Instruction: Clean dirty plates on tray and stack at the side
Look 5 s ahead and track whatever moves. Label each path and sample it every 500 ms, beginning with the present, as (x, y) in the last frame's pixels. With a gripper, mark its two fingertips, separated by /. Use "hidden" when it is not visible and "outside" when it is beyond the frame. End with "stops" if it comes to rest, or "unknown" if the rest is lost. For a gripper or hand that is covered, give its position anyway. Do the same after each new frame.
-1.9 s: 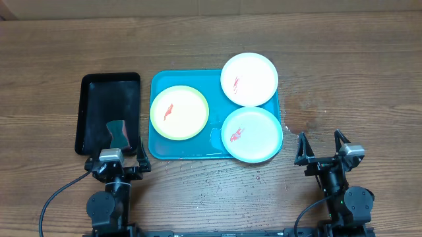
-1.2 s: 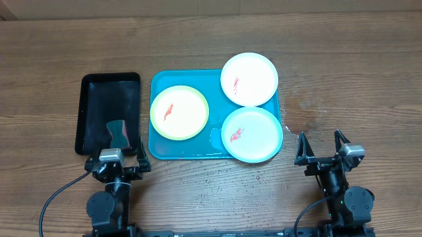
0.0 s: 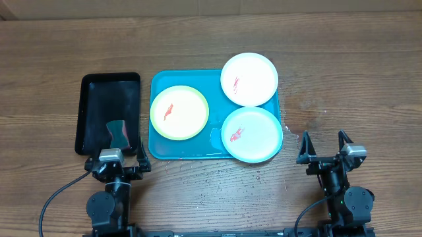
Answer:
green and pink sponge: (118, 134) (118, 134) (118, 134) (118, 134) (118, 134) (118, 134) (118, 135) (119, 135) (120, 124) (120, 111) (124, 105)
robot's left gripper: (104, 141)/(139, 138) (101, 143)/(136, 138) (100, 140)/(135, 131) (109, 128)/(137, 120) (109, 129)/(133, 120) (113, 139)/(134, 131) (116, 141)/(131, 136) (117, 136)/(125, 133) (121, 136)/(121, 136) (120, 106)/(120, 106) (123, 105)/(123, 104)
robot's right gripper: (305, 132)/(339, 132) (304, 133)/(336, 134) (303, 118)/(337, 123) (289, 113)/(320, 114) (277, 103)/(308, 101) (274, 101)/(304, 98) (276, 101)/(303, 98) (276, 101)/(303, 98) (276, 101)/(302, 98) (247, 107)/(271, 101) (217, 109)/(236, 102)

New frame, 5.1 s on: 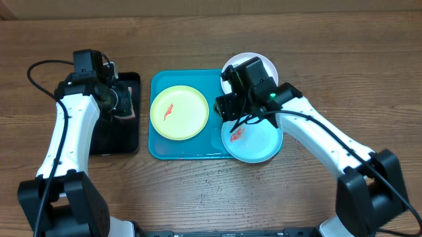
green and pink sponge: (125, 103) (148, 97) (168, 92) (170, 101) (171, 109) (169, 111) (184, 108) (169, 114) (167, 117) (174, 118) (162, 102)
robot's left gripper: (123, 104)/(123, 104) (143, 94)/(143, 93) (167, 93)/(167, 93) (176, 102)/(176, 102) (177, 108)/(177, 108) (166, 110)/(167, 110) (190, 110)/(190, 110) (167, 112)/(168, 112) (170, 100)/(170, 100) (175, 118)/(175, 118) (161, 100)/(162, 100)
robot's right gripper: (216, 109)/(235, 102) (209, 93)/(231, 86) (202, 105)/(218, 101) (202, 108)/(213, 107) (206, 113)/(211, 113) (210, 116)/(210, 116) stops

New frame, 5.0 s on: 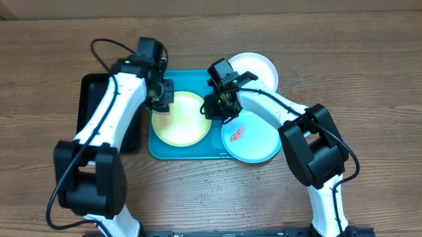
yellow plate: (181, 118) (181, 118) (181, 118) (182, 118) (185, 117) (195, 109) (203, 96) (198, 87) (195, 73) (192, 63) (186, 57)
green and pink sponge: (162, 102) (127, 105) (131, 126) (131, 125) (131, 121) (133, 124) stops
robot's left gripper: (161, 100)/(162, 100) (128, 104)/(128, 104) (122, 127)/(138, 124) (129, 123)/(129, 123) (125, 129)/(135, 127) (120, 135)/(141, 129) (120, 135)/(143, 129) stops
robot's right gripper: (211, 116)/(211, 116) (211, 116)/(211, 116) (211, 116)/(211, 116) (211, 116)/(211, 116) (211, 116)/(211, 116) (222, 111)/(222, 111) (229, 88)/(229, 88) (221, 77)/(221, 77) (219, 73)/(219, 73) (219, 55)/(219, 55) (212, 54)/(212, 54)

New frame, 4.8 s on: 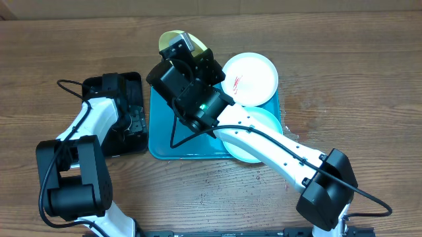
yellow plate: (187, 58) (186, 56) (202, 51) (294, 55) (344, 66) (333, 87) (323, 105) (320, 110) stops
light blue plate: (252, 134) (252, 134) (252, 134) (252, 134) (252, 134) (252, 134) (252, 134) (252, 134) (252, 134) (246, 129) (240, 123)
robot's left gripper: (117, 137)/(141, 131) (117, 137)/(141, 131) (117, 137)/(141, 131) (115, 126)/(140, 119) stops
robot's right gripper: (213, 54)/(213, 54) (212, 52)/(212, 52) (234, 50)/(234, 50) (336, 57)/(336, 57) (366, 99)/(366, 99) (355, 112)/(356, 112) (344, 125)/(345, 125) (331, 127)/(343, 139) (290, 129)/(303, 135) (278, 132)/(285, 133) (282, 135)/(282, 135)

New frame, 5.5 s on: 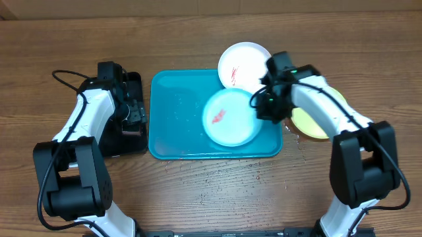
light blue plate: (233, 117) (222, 117) (211, 117) (204, 117) (202, 117) (201, 116) (199, 114) (199, 114) (201, 121) (201, 125) (200, 125)
green and pink sponge: (132, 123) (132, 123) (133, 123) (131, 120) (127, 116) (121, 93) (108, 76) (105, 72) (121, 86) (159, 97) (203, 109)
robot's left gripper: (117, 127)/(142, 120) (118, 126)/(140, 120) (126, 118)/(138, 115) (134, 122)/(135, 122) (124, 114)/(124, 114) (120, 91)/(120, 91) (108, 76)/(108, 76) (105, 71)/(105, 71) (109, 76)/(109, 76) (154, 97)/(154, 97) (214, 112)/(214, 112)
robot's right gripper: (260, 116)/(260, 116) (239, 110)/(239, 110) (234, 114)/(234, 114) (234, 114)/(234, 114) (232, 115)/(232, 115) (231, 118)/(231, 118) (229, 116)/(229, 116) (229, 116)/(229, 116) (232, 121)/(232, 121) (229, 126)/(229, 126) (229, 126)/(229, 126)

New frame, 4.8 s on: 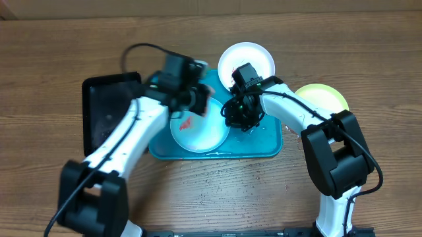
light blue plate: (200, 124) (200, 125) (198, 125) (199, 125) (198, 126) (199, 126) (199, 126) (200, 126) (208, 118) (217, 109) (224, 102)
green and pink sponge: (202, 100) (203, 123) (183, 126) (196, 111) (184, 127) (181, 108) (189, 124) (178, 113) (164, 117) (149, 120) (138, 122)
robot's left gripper: (202, 98)/(202, 98) (206, 119)/(206, 119) (182, 122)/(182, 122) (200, 108)/(200, 108) (184, 123)/(184, 123) (183, 104)/(183, 104) (192, 122)/(192, 122) (178, 106)/(178, 106) (140, 105)/(141, 105) (140, 116)/(140, 116) (125, 120)/(144, 118)
robot's right gripper: (229, 125)/(229, 125) (229, 126)/(229, 126) (228, 126)/(228, 126) (228, 126)/(228, 126) (228, 127)/(228, 127) (228, 127)/(228, 127) (228, 127)/(228, 127) (228, 127)/(230, 128) (229, 127)/(229, 127) (246, 107)/(246, 107) (250, 97)/(250, 97)

